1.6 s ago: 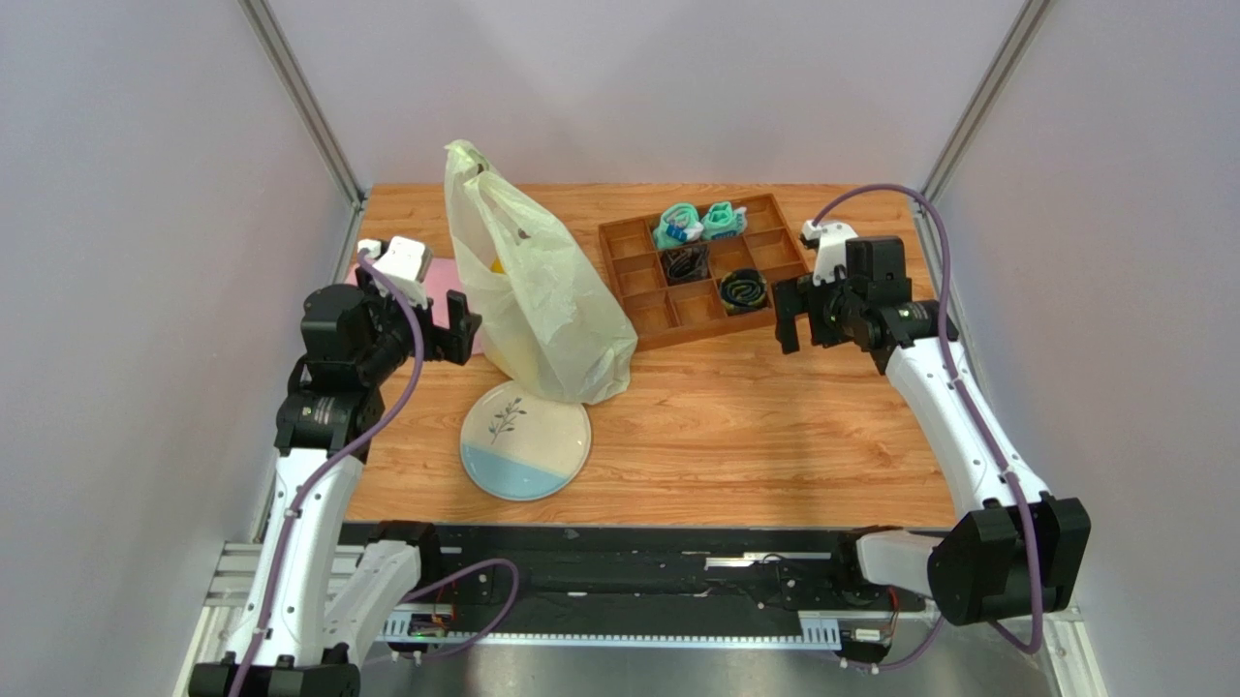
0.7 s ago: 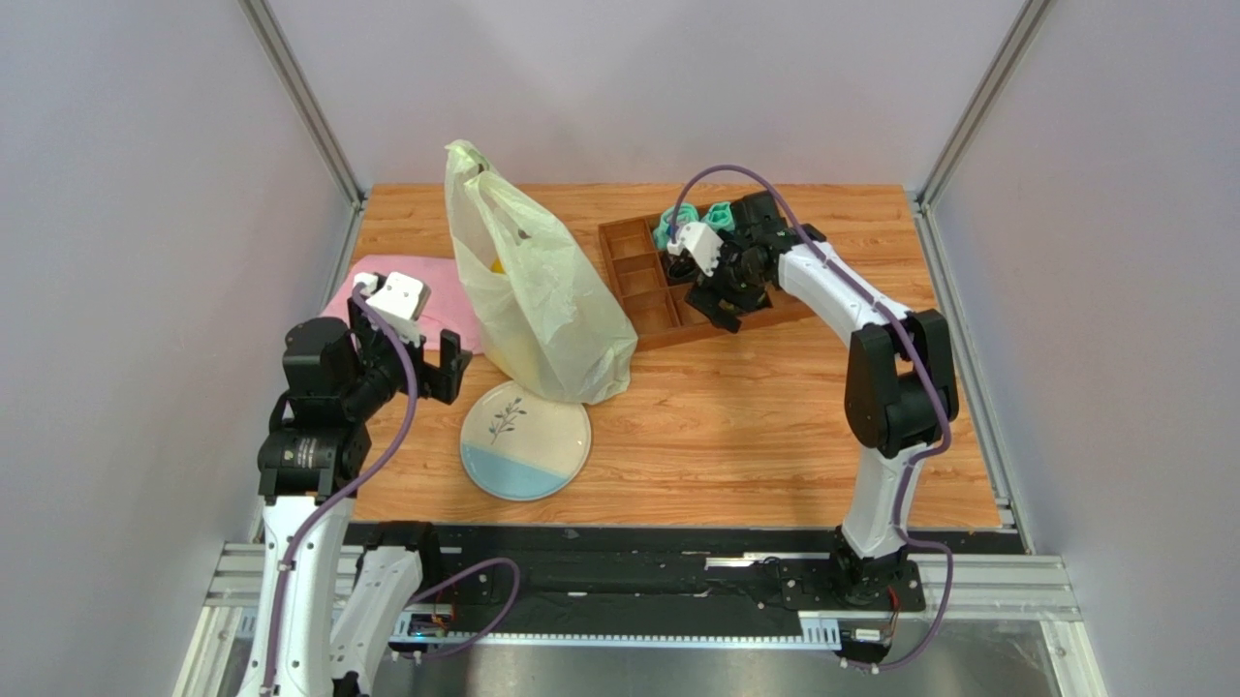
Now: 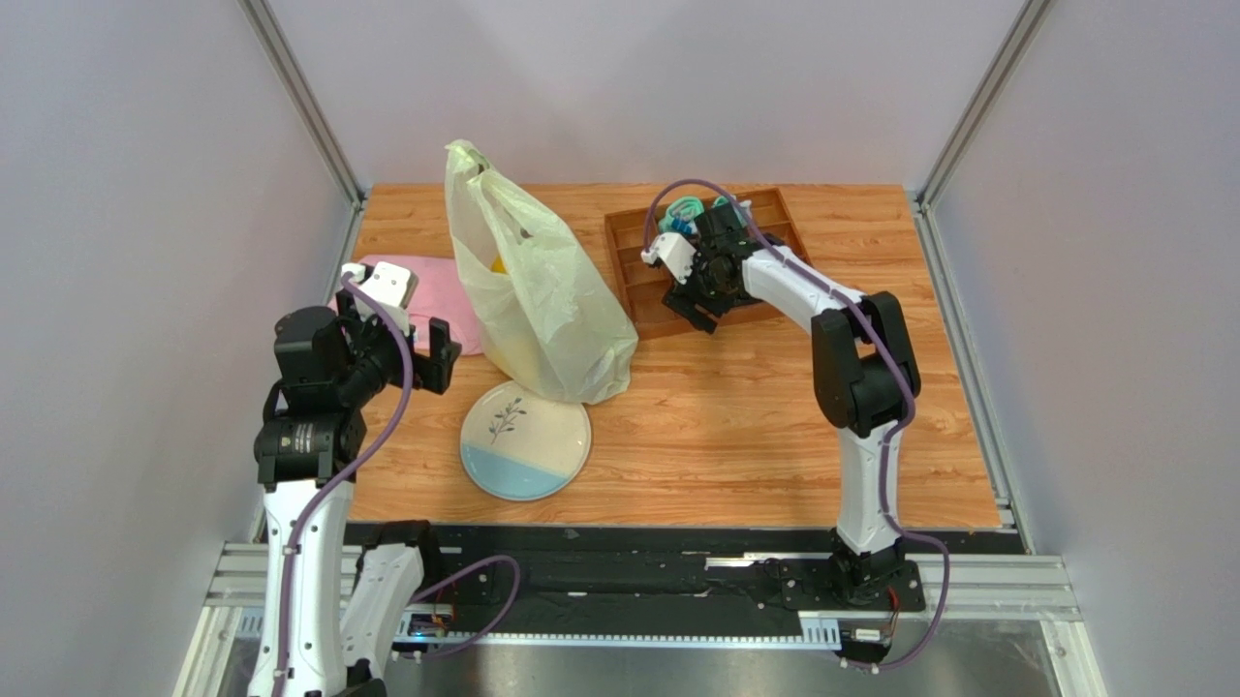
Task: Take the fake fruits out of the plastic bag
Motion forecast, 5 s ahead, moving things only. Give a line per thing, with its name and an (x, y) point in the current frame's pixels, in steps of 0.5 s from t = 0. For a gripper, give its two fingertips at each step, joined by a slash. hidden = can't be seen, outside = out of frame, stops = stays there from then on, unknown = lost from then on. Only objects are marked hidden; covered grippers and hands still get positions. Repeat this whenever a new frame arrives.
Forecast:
wooden compartment tray: (707, 261) (715, 239) (721, 225) stops
pale green plastic bag: (537, 290) (537, 290) (537, 290) (537, 290) (542, 287) (547, 285) (548, 278) (547, 206) (562, 271) stops
yellow pear: (504, 267) (504, 267) (504, 267) (504, 267) (509, 265) hidden hidden hidden (545, 273) (565, 305) hidden
red watermelon slice: hidden hidden hidden hidden hidden hidden hidden hidden (519, 263) (521, 288) (520, 281)
robot's left gripper: (401, 326)/(458, 344) (396, 283)/(454, 301) (378, 155)/(436, 165) (432, 178)/(470, 181) (460, 165)/(462, 165) (464, 165)/(464, 165) (460, 155)/(460, 155) (436, 61)/(436, 61) (475, 261)/(475, 261) (484, 268)/(484, 268) (479, 239)/(479, 239)
robot's right gripper: (702, 324)/(717, 292) (690, 279)/(718, 244) (556, 233)/(582, 185) (475, 276)/(505, 242) (499, 182)/(514, 170) (486, 196)/(517, 169) (513, 189)/(513, 189) (597, 54)/(598, 54) (651, 270)/(654, 268) (621, 359)/(631, 326) (574, 413)/(574, 413)

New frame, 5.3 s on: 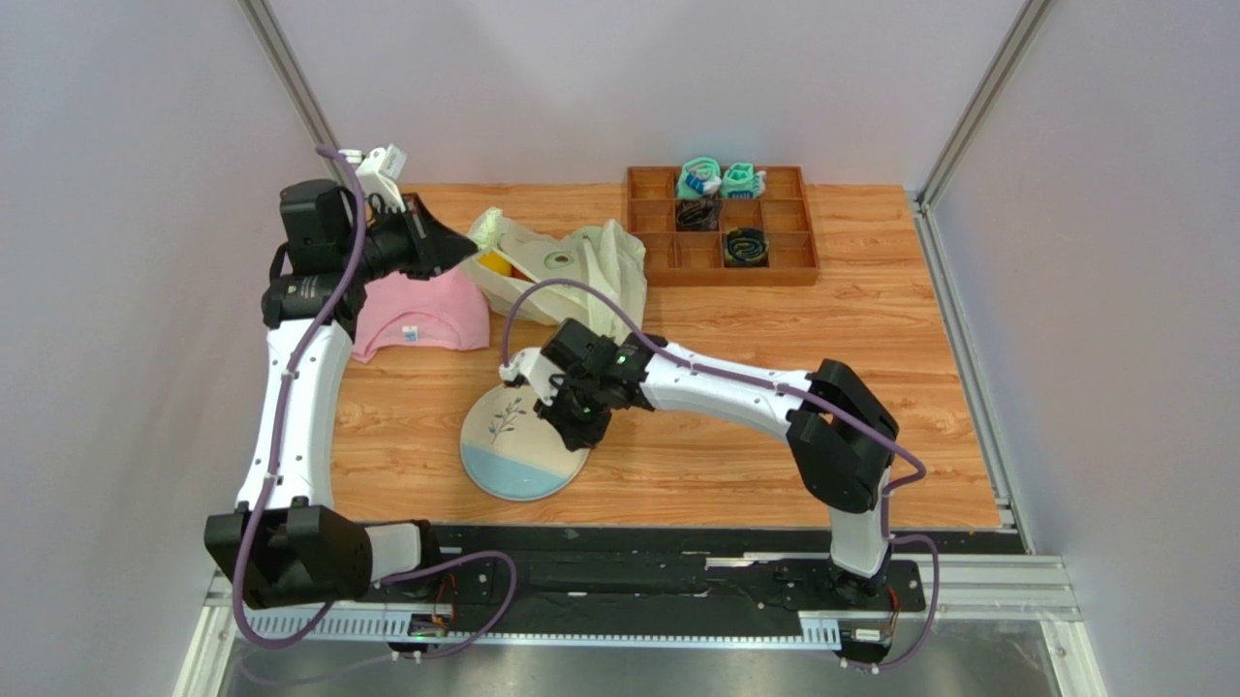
pale green plastic bag: (560, 277) (566, 277) (570, 277) (567, 281) (557, 297) (560, 314) (565, 336) (584, 346) (582, 348) (552, 383) (548, 400)
cream and blue plate: (525, 440) (525, 440) (596, 432) (636, 431) stops
yellow pear: hidden (573, 298) hidden (566, 310) (560, 318) (555, 336) (558, 355) (567, 360) (562, 362) (548, 422) (547, 435)
red watermelon slice: (519, 275) (523, 279) (520, 275) (518, 293) (519, 318) hidden hidden hidden (529, 362) (523, 426) hidden
robot's left gripper: (476, 245)/(476, 245) (473, 250)/(473, 250) (472, 252)/(472, 252) (481, 286)/(481, 286) (485, 319)/(485, 319) (491, 367)/(491, 367) (493, 365)/(493, 365) (494, 399)/(494, 399) (488, 397)/(488, 397) (491, 449)/(491, 449) (487, 456)/(487, 456)
robot's right gripper: (571, 445)/(571, 445) (565, 456)/(565, 456) (625, 424)/(625, 424) (675, 424)/(690, 409) (589, 318)/(598, 300) (561, 346)/(565, 339) (606, 439)/(613, 422) (587, 376)/(598, 337) (587, 386)/(588, 386) (565, 446)/(579, 423) (544, 453)/(573, 405)

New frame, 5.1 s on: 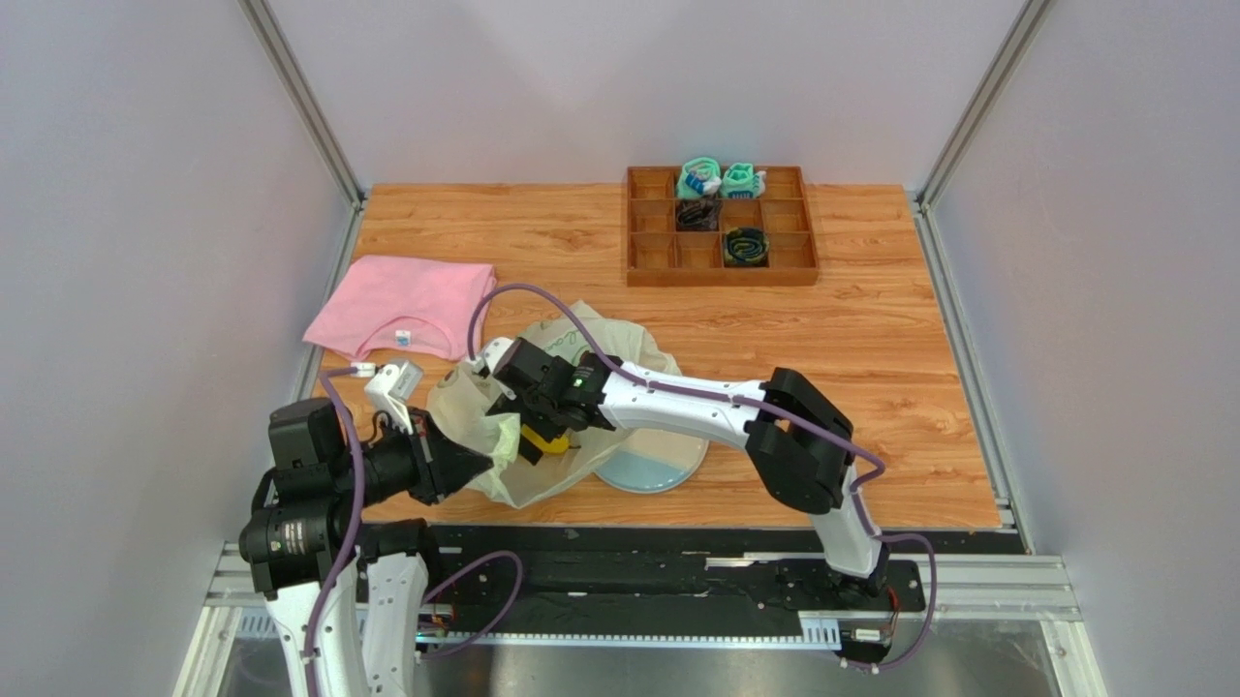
pale green plastic bag: (546, 405) (535, 412) (529, 407) (540, 389) (545, 377) (540, 372) (540, 369) (544, 369) (541, 387) stops
yellow pear: (546, 440) (541, 439) (544, 436) (567, 338) (624, 281) (681, 370) (678, 411) (663, 421) (654, 439) stops
green fruit: hidden hidden hidden hidden hidden (548, 343) (549, 342) (550, 339) hidden hidden (527, 356)
brown longan bunch: hidden hidden hidden (532, 398) (543, 372) (538, 366) (537, 371) (538, 389) (544, 398) (528, 406) (536, 398)
robot's left gripper: (491, 458)/(491, 458) (493, 459)/(493, 459) (491, 443)/(491, 443) (465, 366)/(465, 366) (449, 332)/(449, 332) (430, 321)/(430, 321) (438, 329)/(438, 329) (483, 400)/(483, 400) (493, 437)/(493, 437) (467, 443)/(467, 443) (459, 442)/(495, 467)
robot's right gripper: (529, 446)/(559, 399) (500, 448)/(531, 404) (520, 443)/(536, 412) (528, 354)/(539, 313) (695, 243)/(731, 227) (695, 389)/(727, 383) (653, 400)/(686, 384) (670, 304)/(710, 267) (562, 410)/(563, 402) (572, 463)/(575, 455) (559, 396)/(585, 356)

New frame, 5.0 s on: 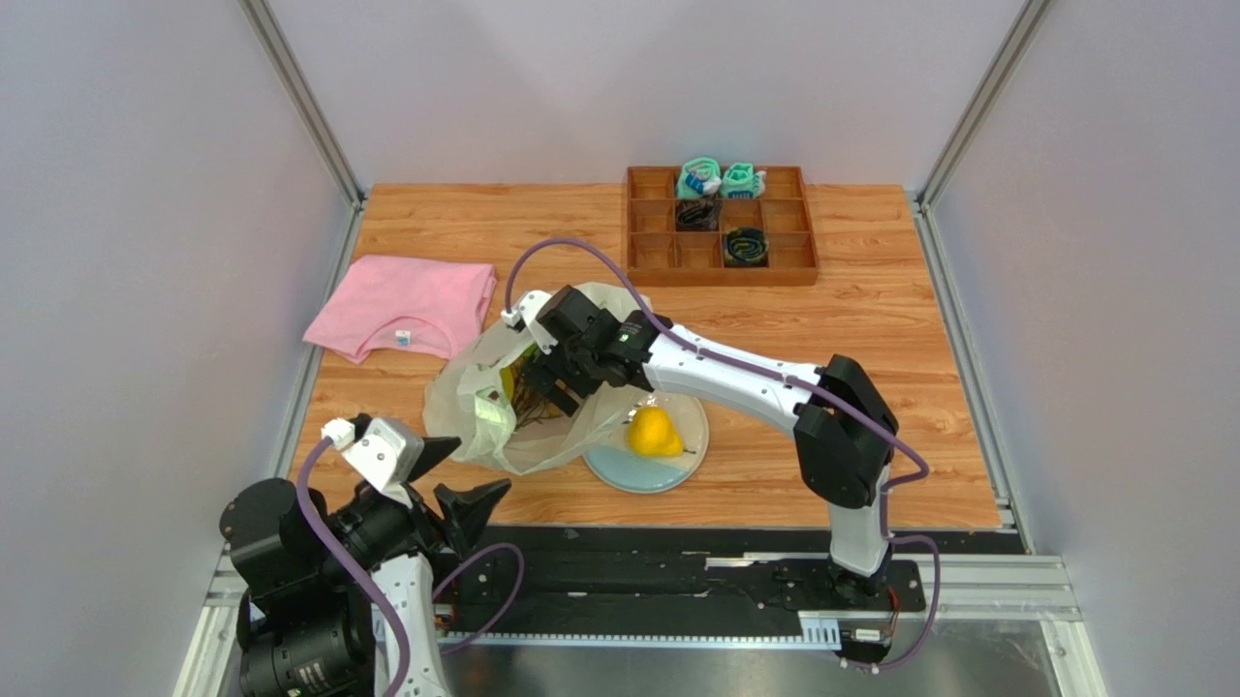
pale green plastic bag: (537, 383) (542, 381) (550, 376) (549, 376) (543, 379) (537, 400) (526, 412) (530, 414) (525, 414) (512, 385) (507, 319)
red watermelon slice: hidden hidden hidden hidden hidden (523, 461) (525, 461) (518, 455) hidden hidden (538, 250)
brown longan bunch: (537, 397) (539, 395) (541, 393) (541, 393) (541, 396) (547, 415) (548, 420) hidden hidden hidden hidden
robot's left gripper: (460, 438)/(507, 475) (462, 420)/(499, 431) (484, 390)/(501, 397) (499, 392)/(509, 398) (492, 405)/(492, 405) (489, 468)/(489, 468) (493, 483)/(493, 483) (483, 468)/(483, 468) (483, 461)/(483, 461) (460, 379)/(460, 379) (450, 192)/(450, 192)
robot's right gripper: (561, 398)/(587, 357) (565, 397)/(593, 358) (566, 394)/(595, 357) (566, 393)/(598, 358) (565, 394)/(598, 360) (541, 404)/(577, 362) (532, 395)/(568, 354) (493, 475)/(520, 427) (504, 469)/(513, 453) (506, 350)/(516, 334) (549, 267)/(561, 251)

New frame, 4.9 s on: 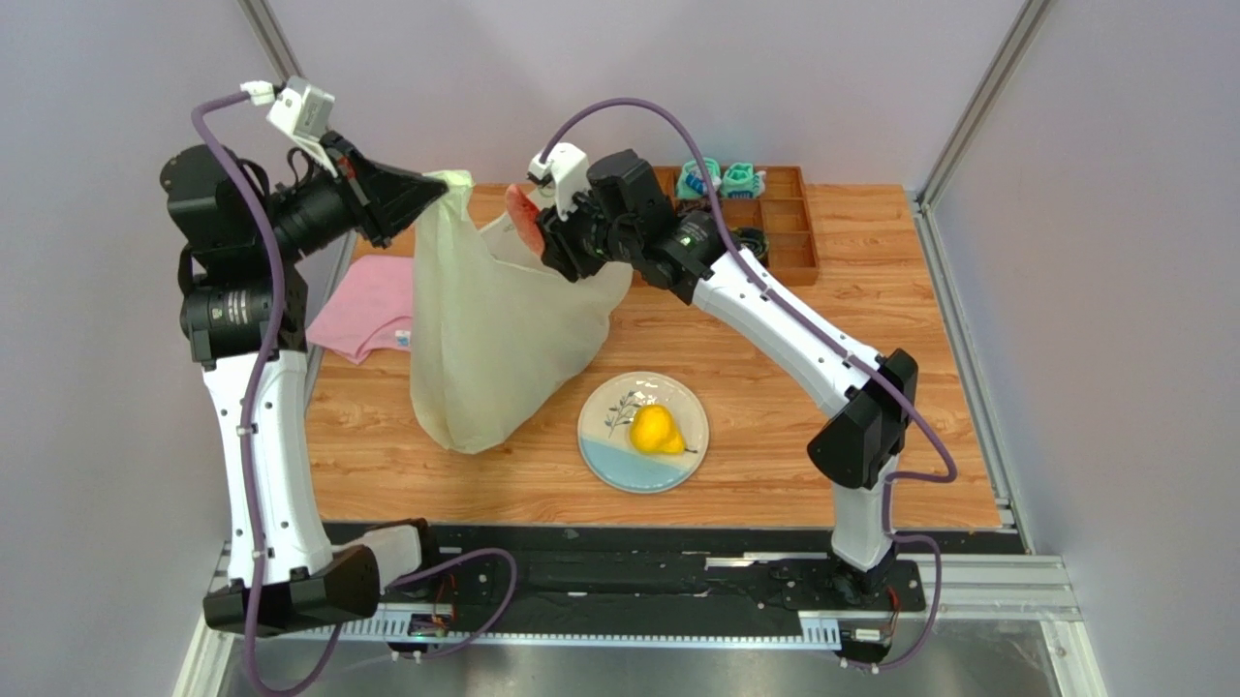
pale green plastic bag: (504, 314) (517, 337) (523, 347) (523, 347) (523, 347) (522, 351) (515, 358) (583, 243) (632, 266) (640, 311) (639, 331)
red watermelon slice: (525, 219) (579, 348) (625, 450) (638, 467) (649, 463) stops
dark red apple: hidden (562, 335) (562, 335) (562, 335) (562, 335) (562, 335) (562, 335) hidden hidden (690, 316) hidden
robot's left gripper: (445, 184)/(445, 184) (486, 297)/(486, 297) (475, 286)/(475, 286) (464, 288)/(464, 288) (463, 288)/(463, 288) (466, 311)/(466, 311) (468, 323)/(468, 323) (485, 135)/(485, 135) (503, 217)/(503, 217) (540, 347)/(540, 347) (535, 349)/(535, 349)
robot's right gripper: (548, 257)/(561, 243) (573, 314)/(578, 291) (655, 473)/(649, 453) (660, 471)/(655, 453) (664, 483)/(659, 447) (639, 401)/(642, 364) (605, 301)/(635, 244) (663, 101)/(663, 101) (756, 209)/(757, 209) (747, 328)/(780, 306) (635, 325)/(642, 314)

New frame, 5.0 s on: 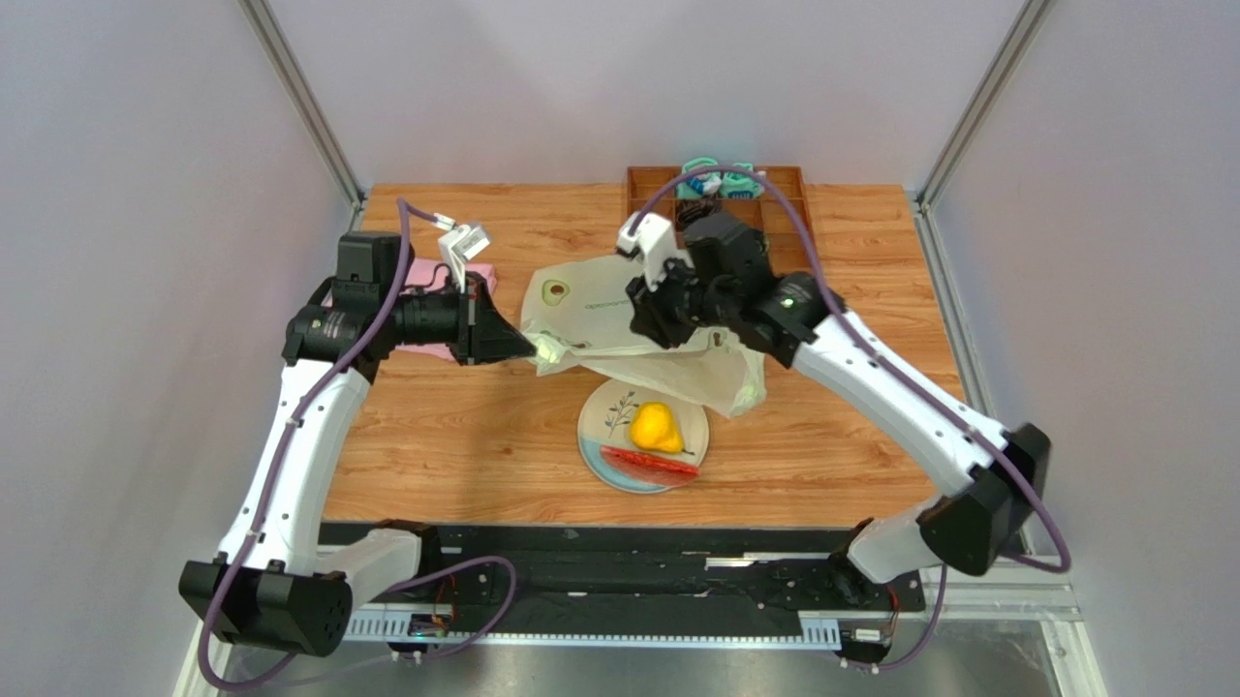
pale green plastic bag: (639, 331) (641, 333) (643, 335) (647, 325) (632, 313) (628, 312) (635, 299) (646, 316) (642, 312) stops
dark red apple: hidden hidden hidden hidden hidden hidden (657, 287) (653, 325) (700, 427) (707, 409) (702, 419)
brown longan bunch: hidden hidden hidden hidden (612, 323) (616, 320) (627, 307) (619, 331) (636, 322) (630, 302) (633, 304)
robot's left gripper: (535, 349)/(535, 349) (537, 351)/(537, 351) (538, 349)/(538, 349) (538, 336)/(538, 336) (539, 343)/(539, 343) (542, 343)/(542, 343) (553, 321)/(553, 321) (559, 293)/(559, 293) (556, 281)/(556, 281) (552, 276)/(552, 276) (548, 286)/(548, 286)
robot's right gripper: (635, 325)/(642, 315) (621, 338)/(622, 336) (651, 351)/(651, 350) (680, 355)/(680, 355) (687, 328)/(689, 301) (694, 334)/(705, 298) (666, 307)/(681, 274) (656, 346)/(667, 313) (716, 455)/(719, 418) (699, 410)/(722, 395) (687, 421)/(718, 411)

